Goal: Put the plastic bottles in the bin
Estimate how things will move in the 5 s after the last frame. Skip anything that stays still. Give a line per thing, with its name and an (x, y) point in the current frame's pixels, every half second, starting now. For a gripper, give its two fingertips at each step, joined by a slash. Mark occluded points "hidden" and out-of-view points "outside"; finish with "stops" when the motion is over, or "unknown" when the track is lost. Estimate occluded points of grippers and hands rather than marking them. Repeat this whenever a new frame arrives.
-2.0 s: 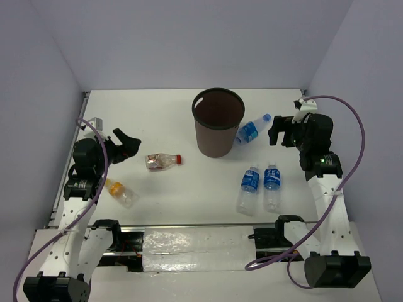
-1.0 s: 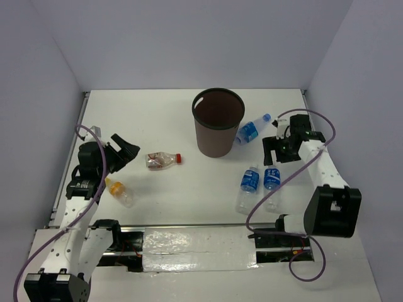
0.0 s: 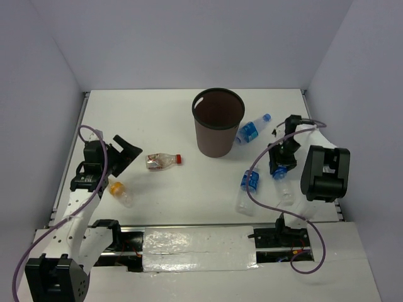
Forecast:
clear bottle with blue label and white cap: (282, 181) (283, 104) (226, 81) hidden hidden (215, 127) stops
clear bottle with red cap: (162, 161) (162, 161) (162, 161) (162, 161) (162, 160) (164, 157) (165, 134) (203, 85) (222, 117) (218, 118) (218, 116)
robot's left gripper: (127, 163)/(140, 149) (133, 160)/(145, 147) (143, 166)/(155, 153) (144, 171)/(156, 155) (151, 168)/(163, 152) (154, 161)/(164, 150) (158, 124)/(171, 116) (200, 70)/(214, 68) (211, 78)/(231, 80) (176, 82)/(199, 83) (139, 133)/(161, 129)
robot's right gripper: (271, 173)/(282, 173) (271, 98)/(283, 94) (214, 78)/(223, 71) (207, 83)/(224, 70) (226, 112)/(241, 96) (234, 124)/(248, 108) (242, 144)/(254, 127) (244, 158)/(255, 141) (245, 163)/(258, 153) (244, 167)/(260, 168) (244, 174)/(259, 178)

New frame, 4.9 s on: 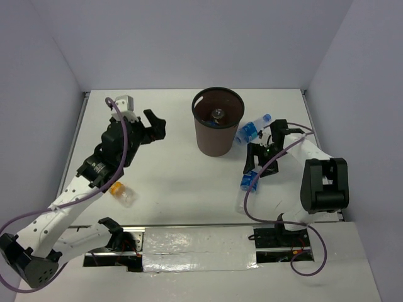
clear bottle with blue label and white cap: (248, 191) (249, 193) (257, 167) (255, 120) (234, 91) (220, 103) (215, 111) stops
small bottle with orange label and yellow cap: (120, 192) (120, 192) (120, 192) (120, 192) (120, 192) (119, 193) (121, 190) (138, 151) (197, 99) (228, 103) (230, 107)
robot's left gripper: (142, 123)/(164, 120) (130, 157)/(147, 144) (121, 181)/(135, 163) (121, 184)/(134, 166) (116, 188)/(130, 171) (114, 202)/(127, 184) (122, 197)/(133, 184) (140, 162)/(151, 150) (205, 97)/(218, 97) (217, 107)/(234, 109) (197, 109)/(216, 111)
robot's right gripper: (244, 173)/(260, 176) (244, 179)/(256, 183) (247, 159)/(258, 159) (252, 118)/(261, 103) (224, 77)/(236, 65) (222, 90)/(238, 73) (238, 112)/(253, 95) (249, 133)/(263, 119) (250, 141)/(263, 127) (252, 137)/(268, 132) (255, 117)/(271, 126)

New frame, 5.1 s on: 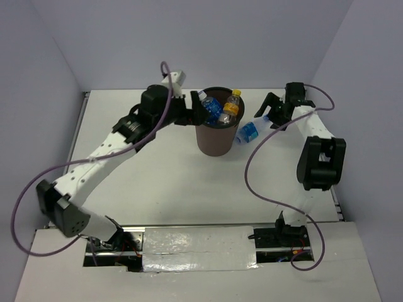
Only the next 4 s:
clear bottle with blue label and blue cap: (252, 130) (252, 130) (257, 133) (247, 113) (226, 77) (216, 88) (215, 96) stops
robot's left gripper: (189, 111)/(209, 113) (151, 145)/(170, 141) (148, 149)/(168, 144) (144, 153)/(163, 147) (146, 158)/(163, 151) (144, 159)/(161, 152) (146, 160)/(163, 152) (146, 156)/(164, 150) (142, 146)/(162, 142)
robot's right gripper: (255, 117)/(270, 127) (249, 117)/(265, 126) (257, 128)/(263, 131) (268, 74)/(276, 75) (222, 63)/(229, 61) (211, 79)/(217, 79) (206, 90)/(221, 91) (217, 80)/(238, 74) (252, 109)/(277, 104)

